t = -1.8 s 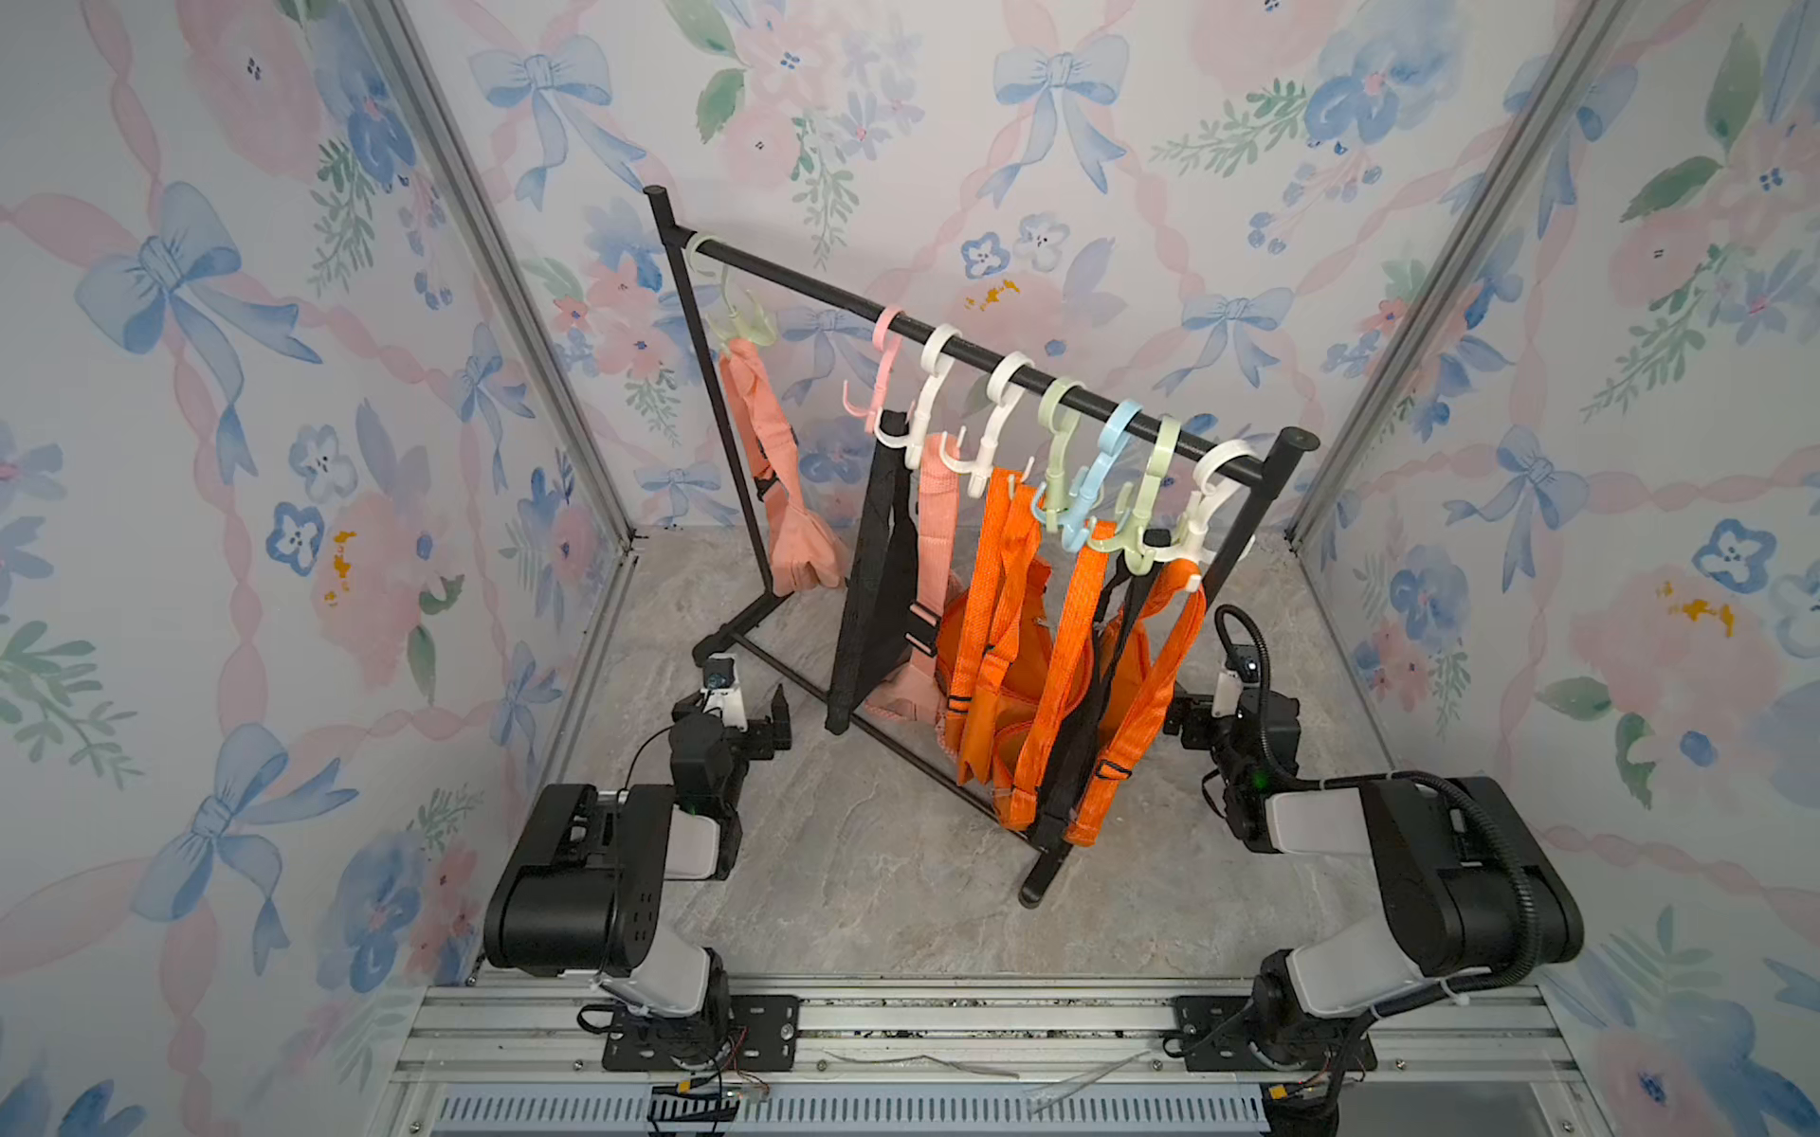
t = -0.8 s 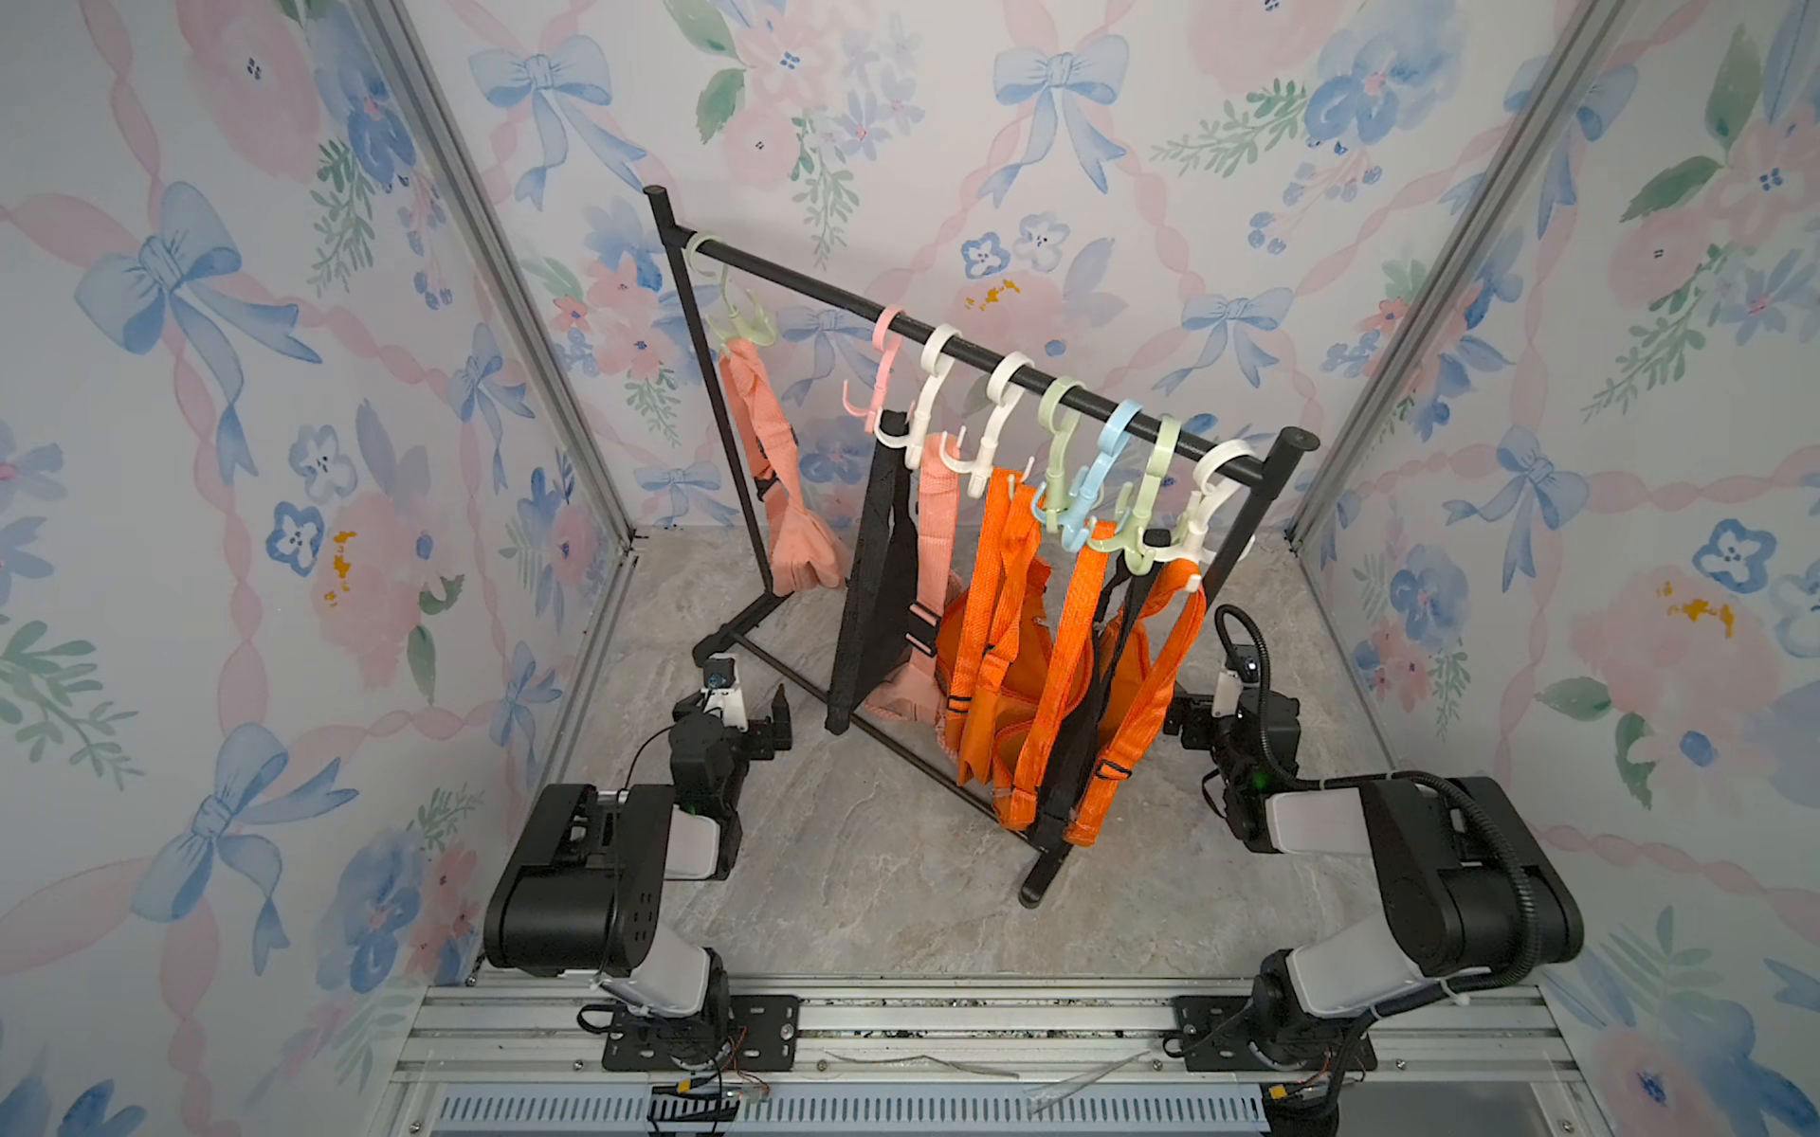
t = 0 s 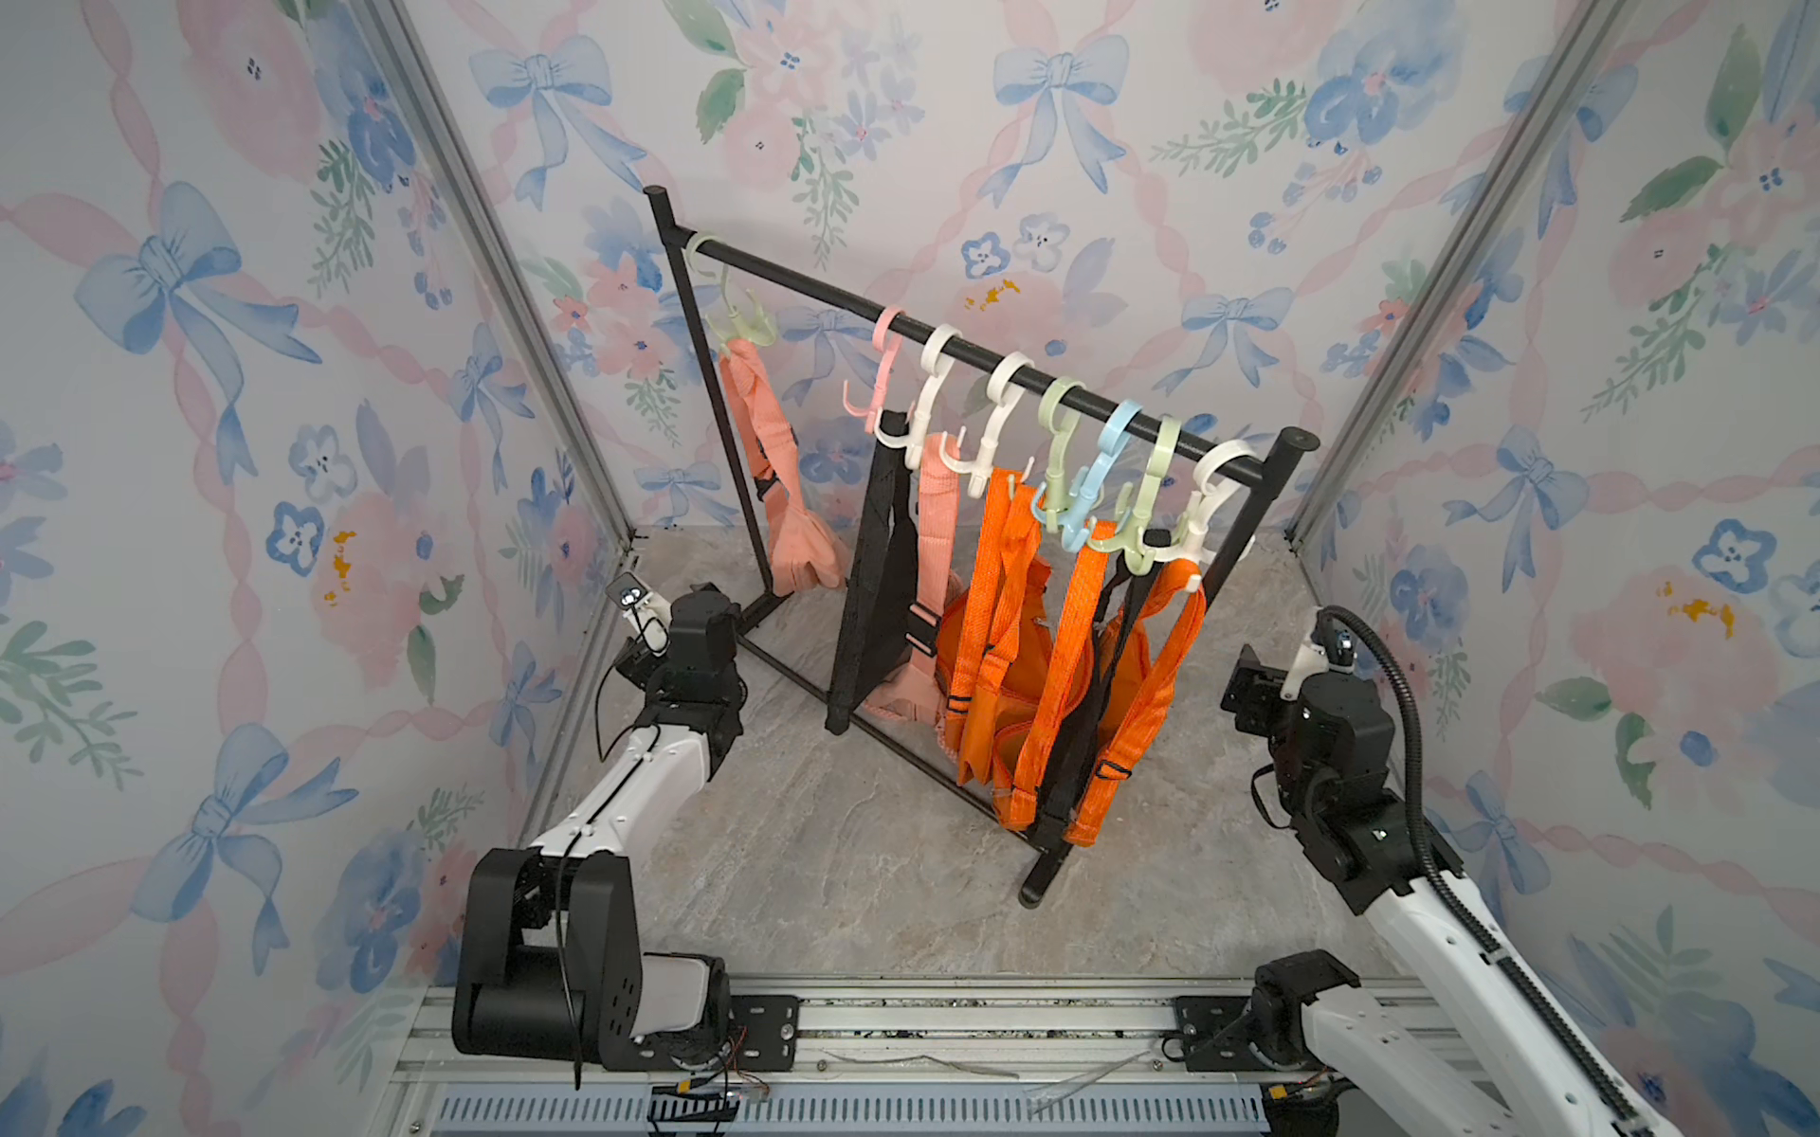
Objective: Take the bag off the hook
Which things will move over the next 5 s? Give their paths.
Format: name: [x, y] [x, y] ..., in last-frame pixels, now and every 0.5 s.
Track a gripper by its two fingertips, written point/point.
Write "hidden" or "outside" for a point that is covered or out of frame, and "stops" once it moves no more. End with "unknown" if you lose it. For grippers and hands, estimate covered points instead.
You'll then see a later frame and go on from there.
black clothes rack: [961, 546] [956, 548] [935, 555] [930, 557] [923, 553] [960, 524] [1000, 483] [1022, 451] [1027, 430] stops
orange crescent bag: [1126, 705] [1119, 710] [1093, 727] [1084, 731] [1079, 721] [1132, 671] [1192, 606] [1219, 561] [1221, 532] [1221, 518] [1224, 514]
black crescent bag: [1081, 711] [1074, 713] [1042, 734] [1035, 739] [1031, 730] [1093, 678] [1166, 605] [1194, 559] [1194, 533] stops
orange sling bag: [1052, 696] [1045, 699] [1016, 708] [1010, 711] [1005, 702] [1056, 670] [1126, 609] [1160, 566] [1161, 536] [1161, 520] [1162, 515]
orange buckled bag: [992, 637] [988, 639] [955, 649] [951, 651] [948, 644] [983, 615] [1063, 565] [1103, 528] [1106, 502] [1107, 489] [1108, 486]
black sling bag: [876, 583] [874, 585] [834, 590] [838, 591] [835, 582] [858, 571] [937, 561] [978, 545] [983, 525] stops
pink sling bag: [919, 605] [916, 605] [886, 608] [886, 608] [883, 601] [907, 591] [993, 560] [1037, 530] [1042, 507] stops
pink sling bag: [782, 480] [782, 480] [775, 476] [773, 475] [767, 470] [776, 469] [811, 477] [836, 479] [845, 469] stops
white plastic hook: [1203, 512] [1193, 514] [1164, 533] [1157, 537] [1148, 526] [1201, 468] [1277, 400] [1306, 348] [1295, 314] [1287, 298] [1286, 293]
robot's left gripper: [636, 640]/[695, 592] [674, 617]/[732, 579] [708, 587]/[765, 560] [706, 564]/[762, 535] [708, 566]/[761, 537] [703, 551]/[758, 521] [726, 521]/[787, 494] [773, 498]/[817, 483] [789, 475]/[822, 463] [791, 479]/[824, 467] [808, 490]/[858, 475]
robot's right gripper: [1245, 650]/[1322, 666] [1169, 652]/[1229, 636] [1146, 639]/[1210, 616] [1219, 662]/[1273, 638] [1111, 665]/[1145, 641] [1152, 591]/[1176, 582] [1245, 518]/[1266, 521] [1251, 453]/[1272, 460] [1242, 419]/[1260, 424] [1230, 393]/[1246, 396] [1231, 422]/[1272, 434]

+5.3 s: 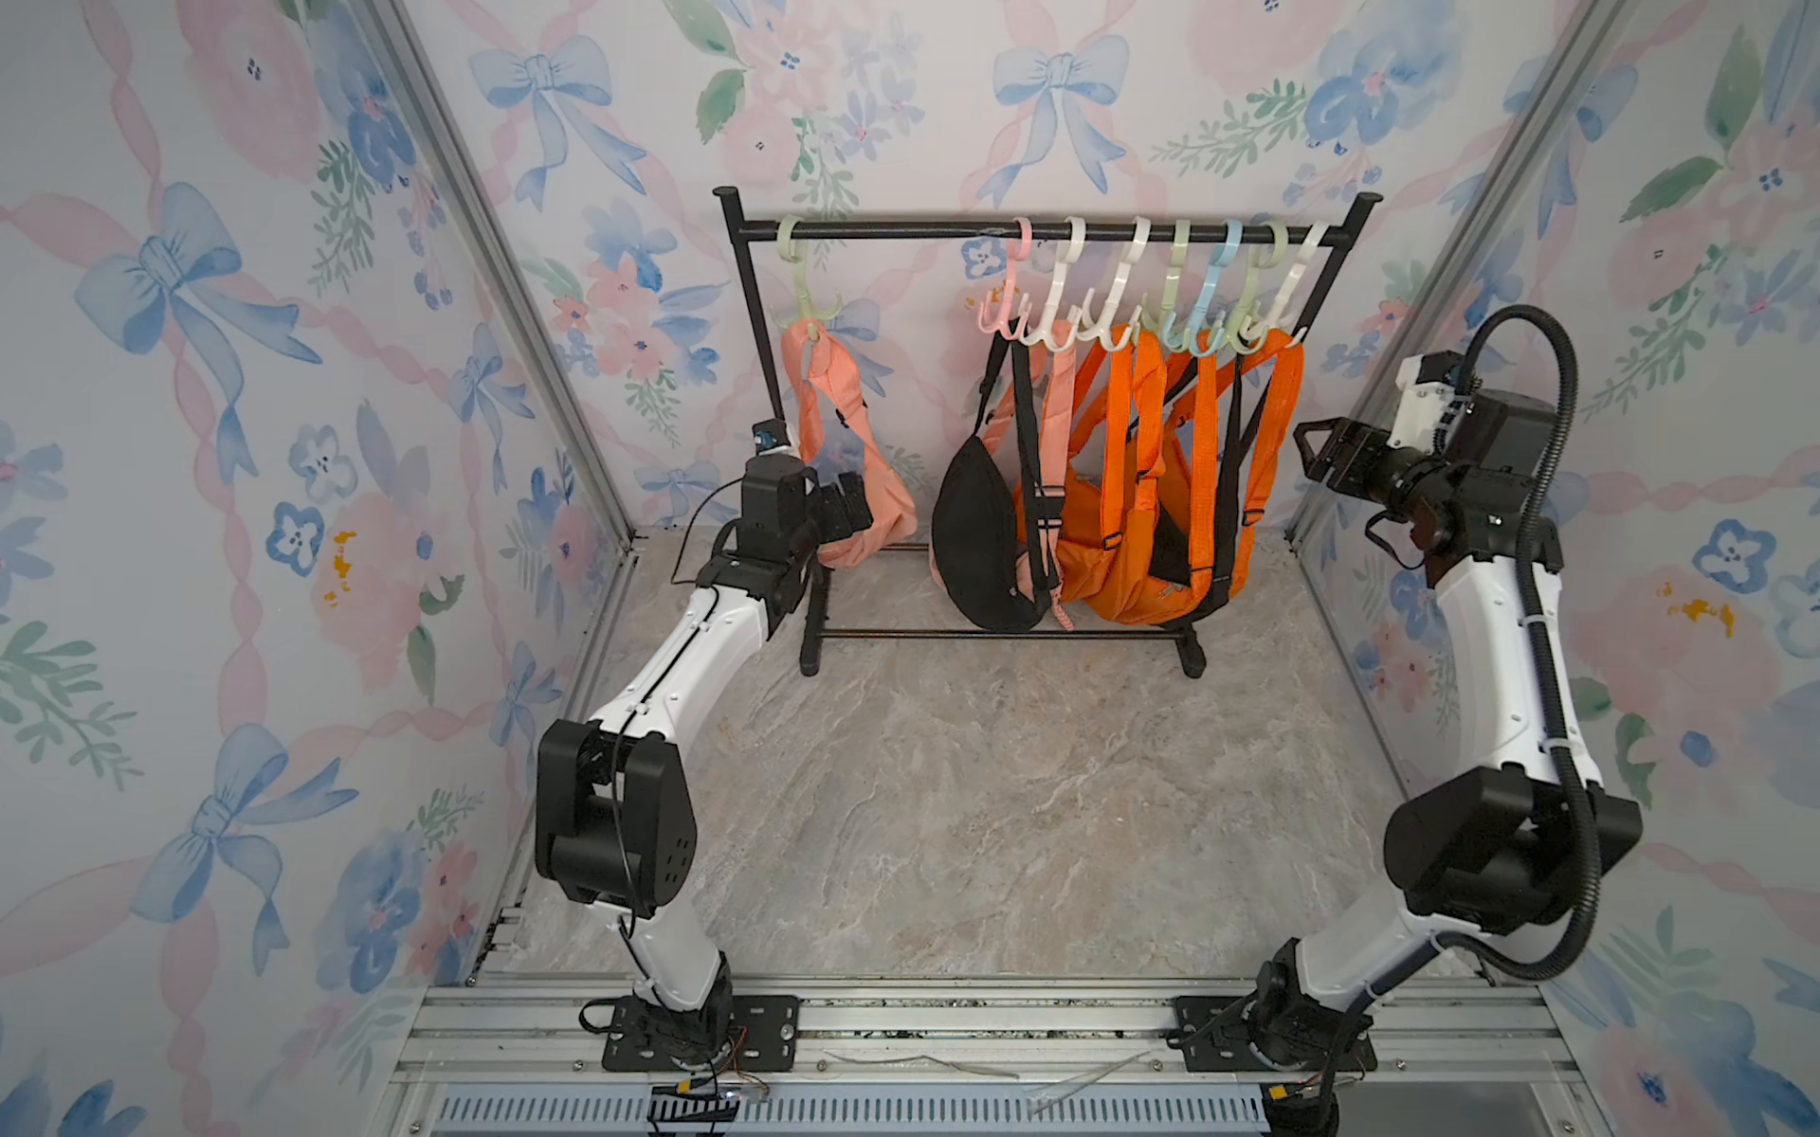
orange crescent bag: [1226, 512] [1226, 512] [1226, 512] [1223, 511] [1220, 509] [1210, 509] [1215, 509] [1208, 509] [1206, 509] [1199, 512] [1186, 514]
black crescent bag: [1197, 517] [1197, 517] [1197, 517] [1188, 522] [1172, 529] [1176, 522] [1170, 531] [1174, 528] [1174, 526] [1101, 512] [1062, 511]
orange sling bag: [1163, 512] [1163, 512] [1163, 512] [1143, 510] [1109, 506] [1048, 522] [1078, 514] [1124, 501] [1112, 503] [1061, 497] [1022, 495]
orange buckled bag: [1109, 483] [1109, 483] [1109, 483] [1093, 481] [1066, 478] [1015, 478] [1028, 480] [1043, 478] [1038, 478] [1017, 477] [982, 475]
black sling bag: [990, 512] [990, 512] [990, 508] [951, 504] [887, 500] [882, 495] [894, 496] [898, 500] [896, 497] [887, 497] [866, 495]
pink sling bag: [1046, 492] [1046, 492] [1046, 492] [1024, 495] [987, 500] [948, 489] [955, 491] [964, 500] [961, 497] [952, 495] [929, 486]
robot's left gripper: [797, 498]/[862, 482] [928, 486]/[997, 492] [1038, 505]/[1064, 510] [927, 475]/[929, 475] [841, 478]/[872, 473] [822, 478]/[893, 469] [866, 465]/[941, 466] [920, 483]/[992, 492] [929, 474]/[1000, 484] [928, 486]/[999, 496] [917, 486]/[989, 495]
robot's right gripper: [1296, 430]/[1345, 444] [1243, 476]/[1282, 478] [1228, 502]/[1274, 506] [1199, 508]/[1244, 514] [1056, 477]/[1068, 477] [930, 480]/[958, 472] [1142, 446]/[1196, 443] [1201, 498]/[1248, 503] [1187, 483]/[1193, 484] [1014, 490]/[1018, 490] [1065, 475]/[1105, 477]

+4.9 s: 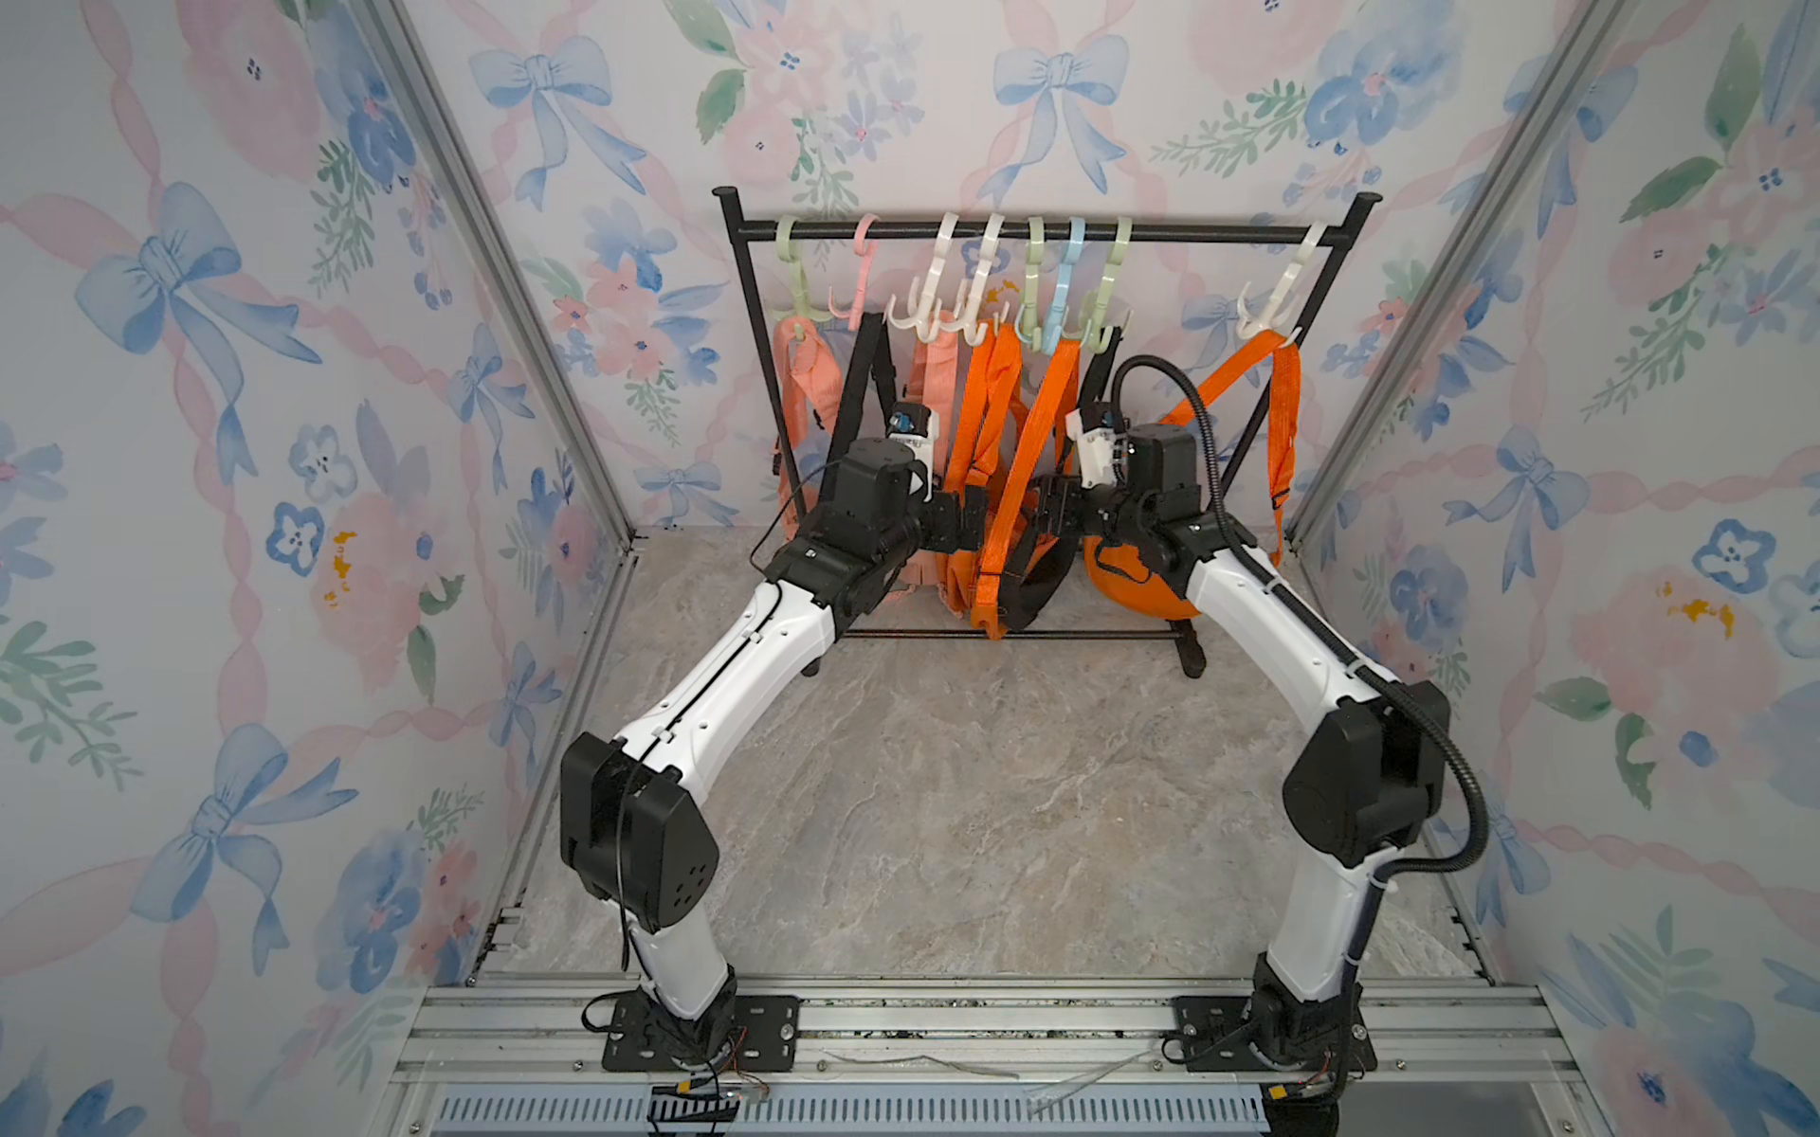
orange crescent bag: [1186, 514] [1189, 514] [1187, 514] [1186, 514] [1167, 513] [1146, 510] stops
white plastic hook: [1280, 290] [1280, 290] [1281, 290] [1282, 290] [1253, 287] [1220, 284] stops
robot's left gripper: [917, 486]/[989, 495] [973, 480]/[1044, 496] [1018, 497]/[1086, 515] [1016, 496]/[1084, 513] [1036, 498]/[1101, 515] [1061, 513]/[1123, 529] [1070, 539]/[1124, 552] [1065, 544]/[1124, 557] [1073, 532]/[1130, 547] [1022, 540]/[1088, 550] [1091, 547]/[1150, 570]
robot's right gripper: [1014, 490]/[1051, 489] [1272, 446]/[1322, 462] [1272, 460]/[1316, 475] [1262, 455]/[1281, 461] [1162, 475]/[1169, 475] [1111, 464]/[1117, 465] [1110, 451]/[1116, 452] stops

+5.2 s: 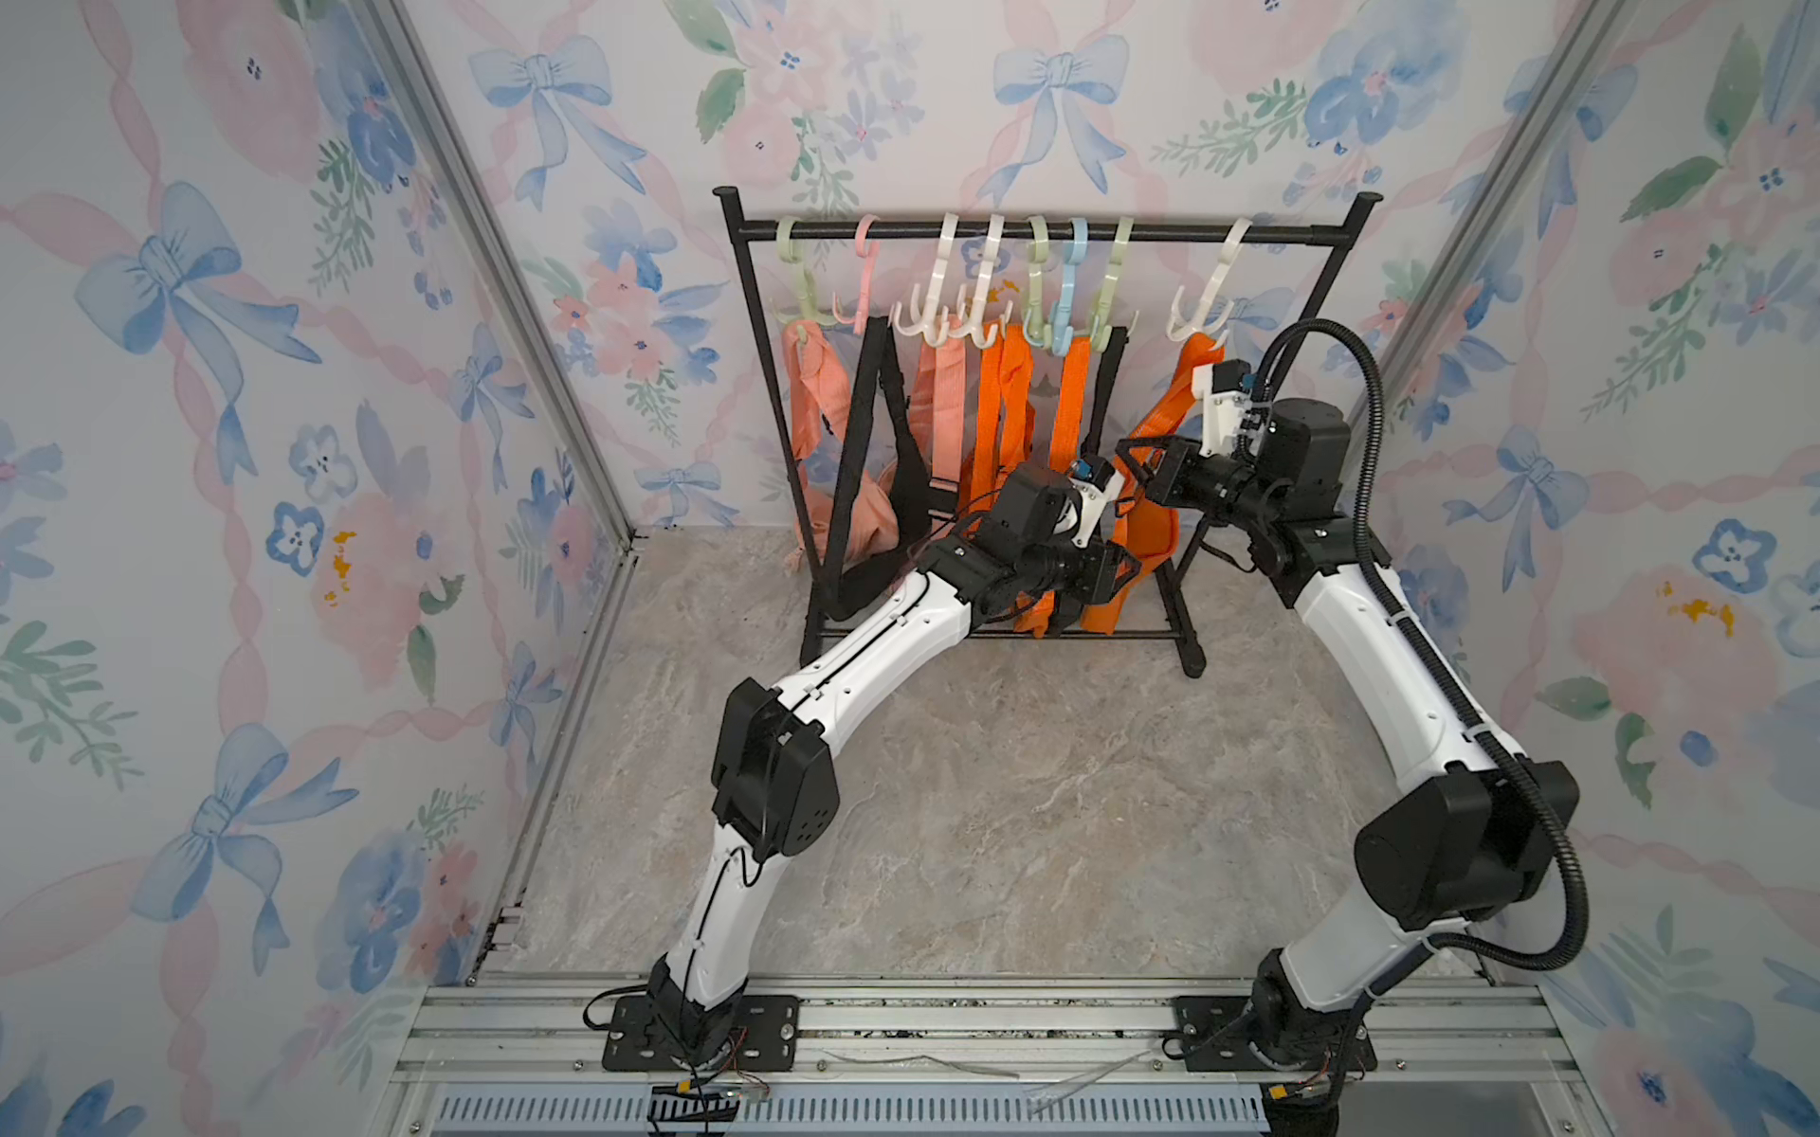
orange crescent bag: [1140, 506] [1136, 515] [1116, 528] [1086, 537] [1086, 535] [1122, 520] [1156, 523] [1196, 579] [1265, 691] [1247, 707] [1218, 696]
white plastic hook: [1211, 284] [1211, 285] [1196, 287] [1169, 287] stops
robot's left gripper: [1109, 557]/[1141, 568] [1122, 539]/[1137, 544] [1092, 551]/[1094, 552] [1043, 530]/[1045, 530] [1043, 530]/[1045, 531] [1091, 499]/[1094, 499] [1129, 490]/[1132, 491] [1076, 523]/[1079, 523] [1149, 658]/[1151, 659] [1151, 674]/[1154, 674] [1102, 625]/[1147, 621]
robot's right gripper: [1118, 445]/[1124, 446] [1132, 441]/[1138, 442] [1135, 444]/[1165, 447] [1159, 439]/[1199, 443] [1125, 399]/[1143, 400] [1147, 402]/[1148, 402] [1204, 365]/[1205, 365] [1271, 457]/[1273, 458] [1420, 561]/[1423, 562] [1305, 574]/[1306, 575] [1260, 535]/[1268, 538]

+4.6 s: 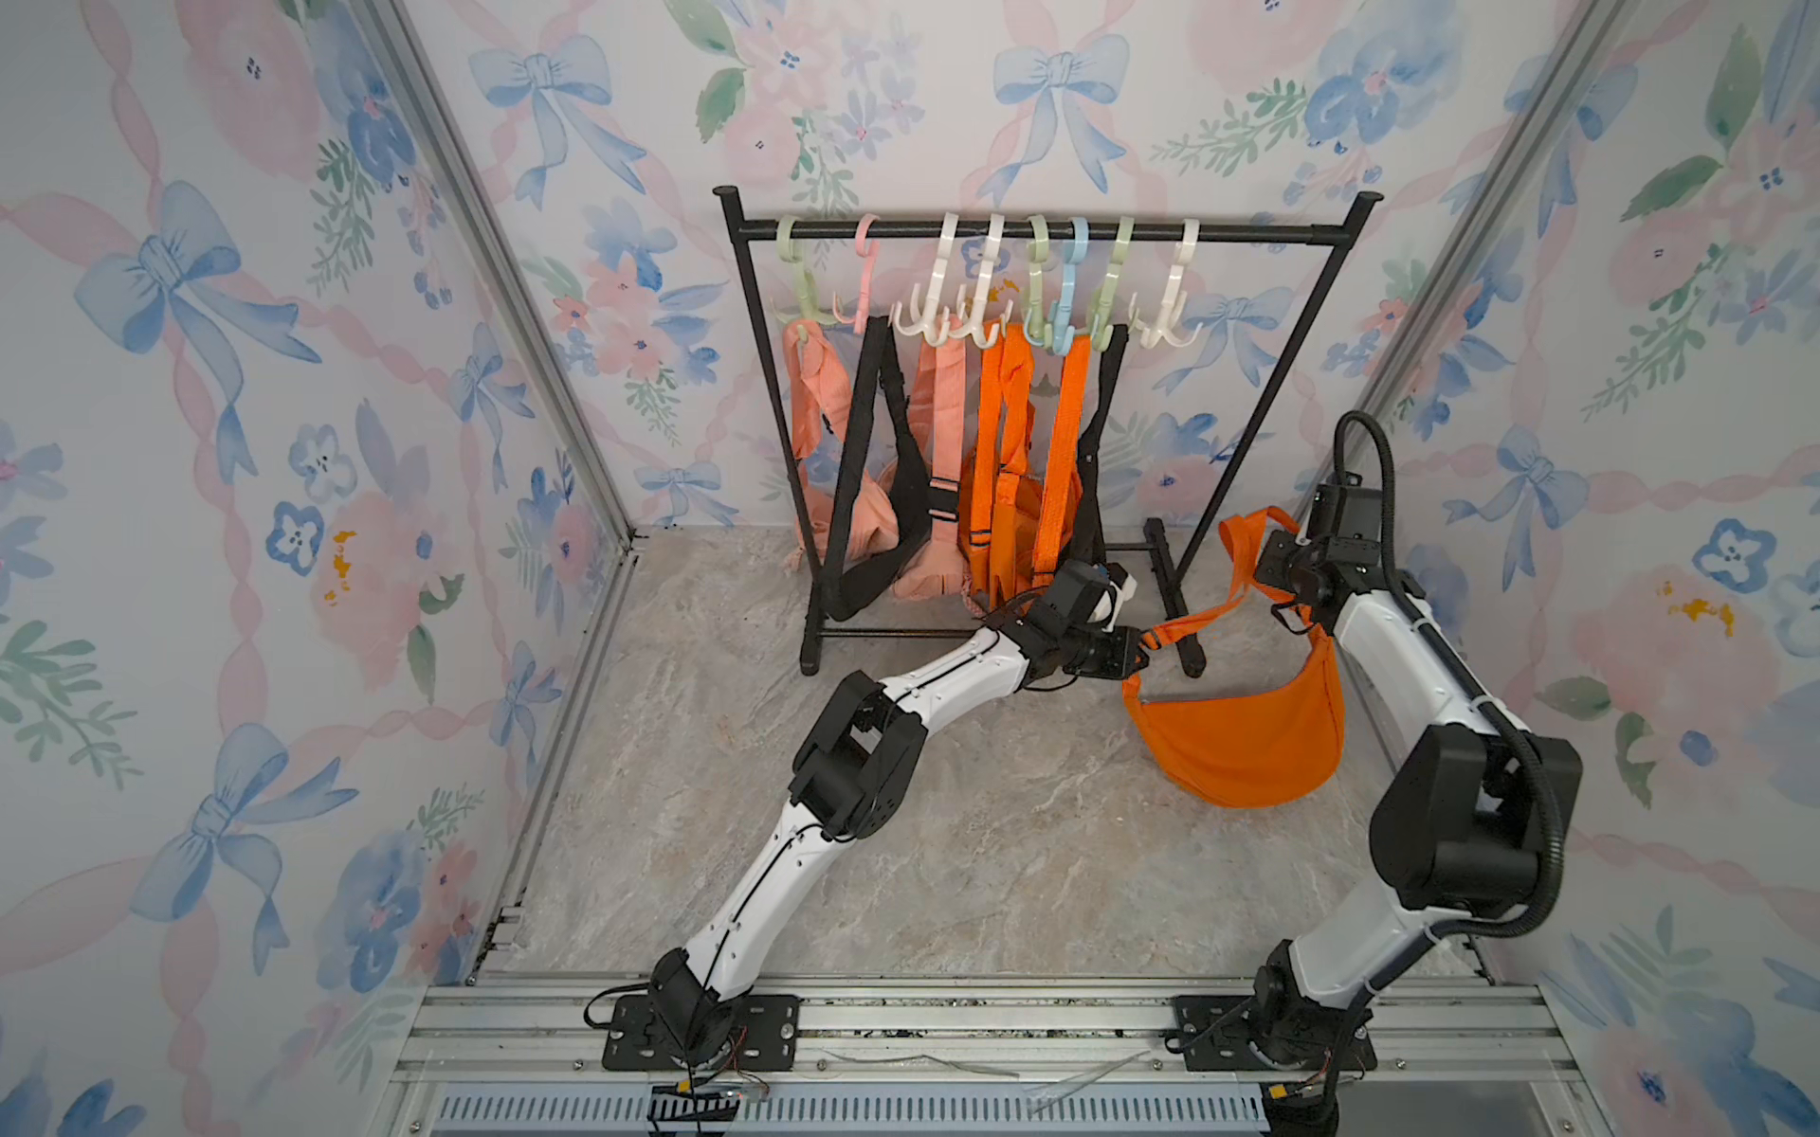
orange crescent bag: [1243, 705] [1212, 694] [1194, 688] stops
black crescent bag: [1083, 506] [1083, 506] [1083, 506] [1083, 506] [1083, 507] [1080, 509] [1071, 519] [1053, 534] [1049, 533] [1067, 509] [1075, 515]
white plastic hook: [1169, 287] [1169, 287] [1169, 287] [1169, 287] [1169, 287] [1169, 287] [1169, 287] [1169, 287] [1168, 287] [1188, 282] [1222, 280]
robot's left gripper: [1146, 661]/[1149, 661] [1100, 626]/[1152, 622] [1099, 648]/[1155, 649] [1055, 587]/[1118, 591] [1076, 539]/[1137, 540] [1108, 506]/[1115, 506] [1069, 482]/[1072, 482] [1026, 449]/[1030, 449] [1004, 457]/[1009, 457] [1037, 453]/[1042, 453] [1045, 452]/[1050, 452]
robot's right gripper: [1287, 557]/[1289, 557] [1259, 534]/[1275, 539] [1276, 524]/[1316, 538] [1168, 475]/[1211, 479] [1148, 486]/[1186, 488] [1181, 487]/[1219, 492] [1115, 447]/[1158, 449] [1081, 406]/[1119, 408] [1125, 399]/[1126, 399] [1140, 353]/[1141, 353] [1151, 341]/[1153, 341]

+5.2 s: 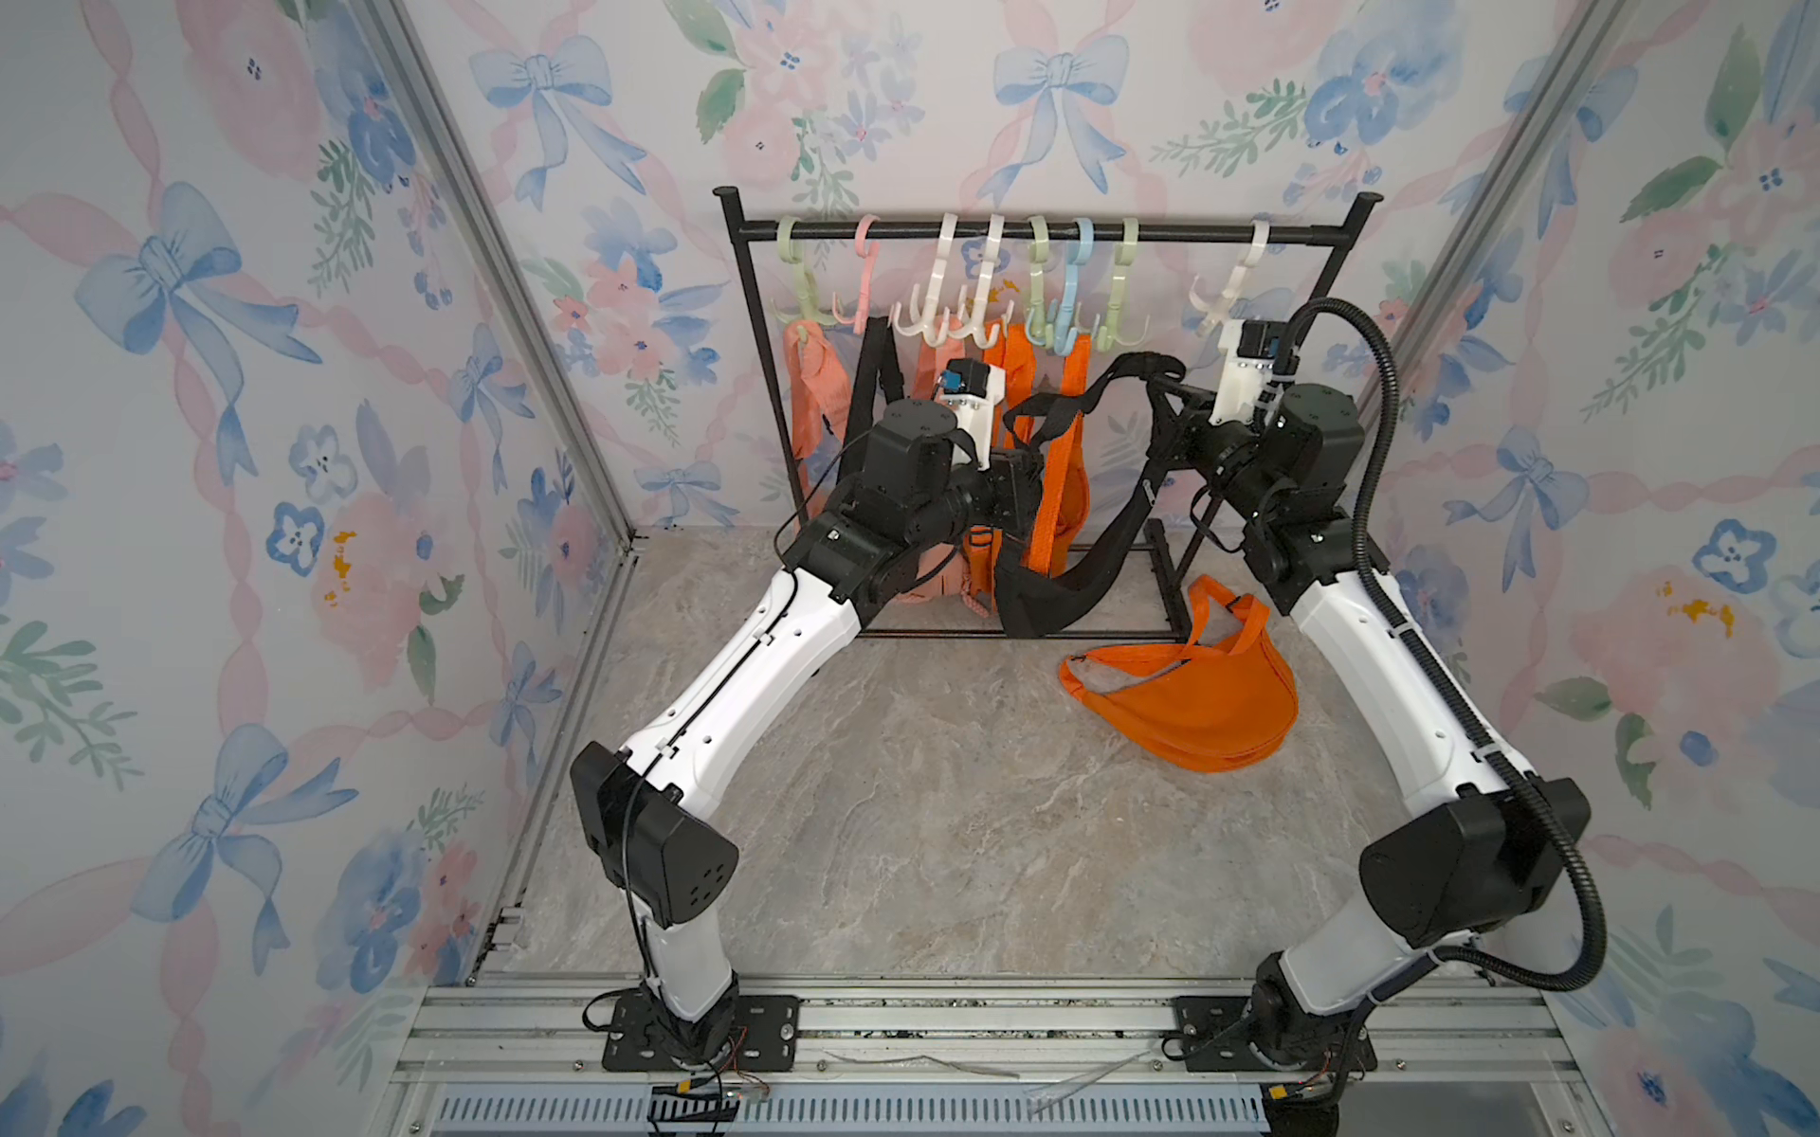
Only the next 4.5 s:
black crescent bag: [1075, 529] [1143, 571] [1251, 702] [1246, 753] [1207, 740] stops
robot's left gripper: [1037, 461]/[1043, 462] [1052, 497]/[1057, 497] [1147, 620]/[1151, 622] [1129, 692]/[1132, 692] [1106, 652]/[1112, 651] [1069, 661]/[1126, 658] [1029, 570]/[1095, 572] [1045, 526]/[1109, 531] [1083, 521]/[1086, 521] [1024, 469]/[1027, 469]
robot's right gripper: [1151, 384]/[1152, 384] [1278, 444]/[1280, 444] [1426, 547]/[1429, 548] [1305, 581]/[1307, 581] [1281, 578]/[1282, 578] [1290, 584]/[1321, 597] [1172, 492]/[1227, 500] [1118, 478]/[1158, 482] [1161, 469]/[1203, 476] [1072, 408]/[1108, 400]

